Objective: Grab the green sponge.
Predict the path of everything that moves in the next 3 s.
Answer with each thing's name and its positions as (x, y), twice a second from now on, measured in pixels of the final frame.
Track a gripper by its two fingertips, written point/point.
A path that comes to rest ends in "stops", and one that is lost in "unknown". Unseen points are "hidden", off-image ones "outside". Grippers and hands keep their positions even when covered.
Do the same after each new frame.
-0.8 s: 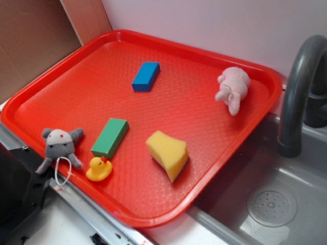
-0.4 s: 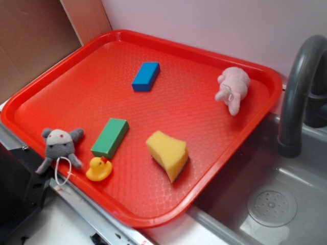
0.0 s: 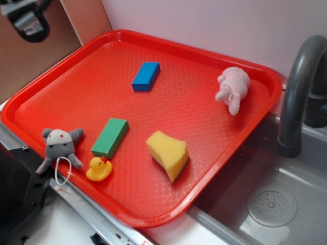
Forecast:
yellow sponge with dark green pad: (168, 155) (168, 155) (168, 155) (169, 155) (175, 152) (138, 98) (84, 17)
robot's right gripper: outside/(44, 24) (118, 37)/(100, 81) (159, 93)/(129, 130) (180, 135)/(150, 169) (184, 142)/(161, 171) (152, 113)/(144, 133) (86, 23)/(91, 35)

